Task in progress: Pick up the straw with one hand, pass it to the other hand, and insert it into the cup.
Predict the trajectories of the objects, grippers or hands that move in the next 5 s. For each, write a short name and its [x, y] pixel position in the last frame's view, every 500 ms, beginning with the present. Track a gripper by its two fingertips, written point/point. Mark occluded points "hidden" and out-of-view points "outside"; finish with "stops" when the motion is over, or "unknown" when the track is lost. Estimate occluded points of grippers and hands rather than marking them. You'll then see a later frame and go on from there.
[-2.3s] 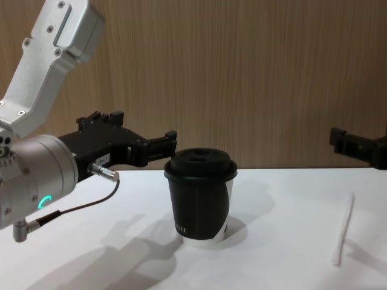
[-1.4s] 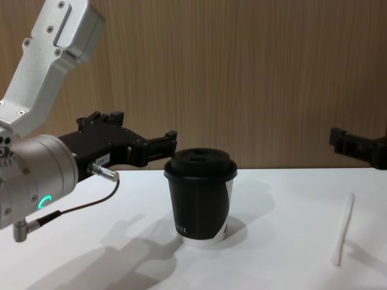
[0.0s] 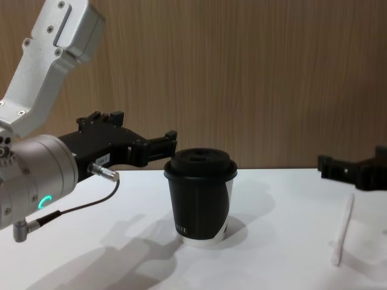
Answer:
white straw: [343, 229] [343, 229] [343, 229] [343, 229] [343, 229] [344, 229] [347, 230] [350, 231] [348, 231] [344, 229] [333, 223]
right gripper: [322, 164]/[379, 153] [314, 194]/[371, 186] [317, 210]/[374, 203] [319, 219]/[375, 213] [319, 227]/[374, 221] [322, 233]/[374, 228] [331, 235]/[370, 232] [339, 237]/[366, 235] [340, 238]/[361, 237] [340, 238]/[353, 237] [341, 230]/[349, 229]

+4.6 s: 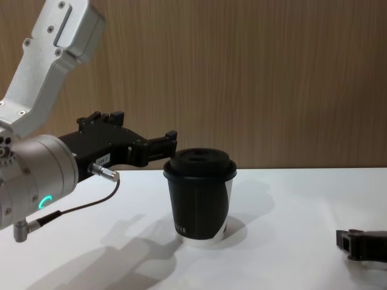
white straw: [343, 228] [331, 221] [327, 184] [322, 129] [317, 62] [311, 18] [306, 10] [300, 2] stops
left gripper: [172, 139]/[119, 118] [172, 139]/[119, 118] [172, 139]/[119, 118] [173, 138]/[120, 117] [186, 114]/[132, 99] [201, 82]/[146, 72] [213, 45]/[159, 39] [226, 7]/[172, 7] outside outside outside
right gripper: [340, 238]/[352, 237] [341, 228]/[348, 227] [341, 195]/[347, 194] [337, 142]/[343, 141] [329, 74]/[335, 72] [321, 26]/[328, 25] [317, 14]/[324, 13] [313, 2]/[319, 2] stops

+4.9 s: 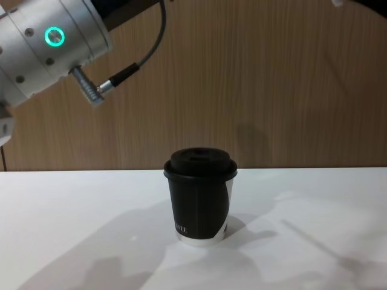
white straw: [299, 0] [299, 0] [299, 0] [299, 0] [299, 0] [299, 0] [299, 0] [299, 0] [286, 0] [269, 0] [251, 0]

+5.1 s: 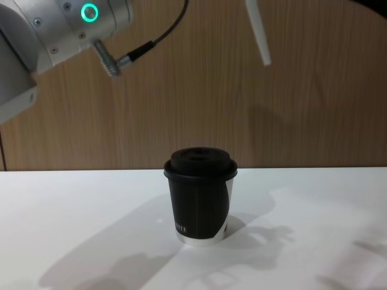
white straw: [247, 0] [211, 17] [182, 49] [173, 60] [176, 57] [180, 55] [187, 56] [193, 59] [197, 63] stops
left gripper: outside [216, 3]/[208, 3] [194, 21]/[185, 20] [186, 39]/[178, 38] [189, 34]/[181, 34] [192, 30]/[184, 29] [197, 31]/[189, 30] [203, 34]/[194, 34] [207, 39]/[199, 39] [206, 41]/[198, 41] [205, 42]/[197, 42]

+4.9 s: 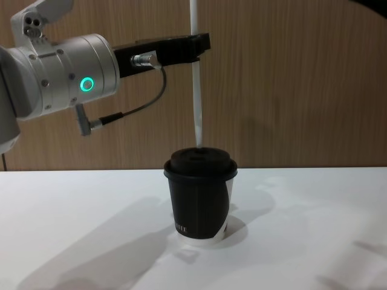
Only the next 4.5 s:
white straw: [196, 65] [195, 68] [197, 74] [199, 84] [201, 107] [203, 147] [202, 149] stops
left gripper: [206, 41]/[197, 41] [205, 44]/[197, 44] [206, 51]/[198, 51] [208, 62]/[200, 62] [212, 75]/[199, 75] [219, 89]/[195, 90] [211, 98]/[171, 94] [204, 111]/[153, 104] [201, 125]/[148, 116] [202, 127]/[149, 118]
right gripper: outside outside outside outside outside outside outside outside [283, 20]/[332, 21] [285, 34]/[333, 34]

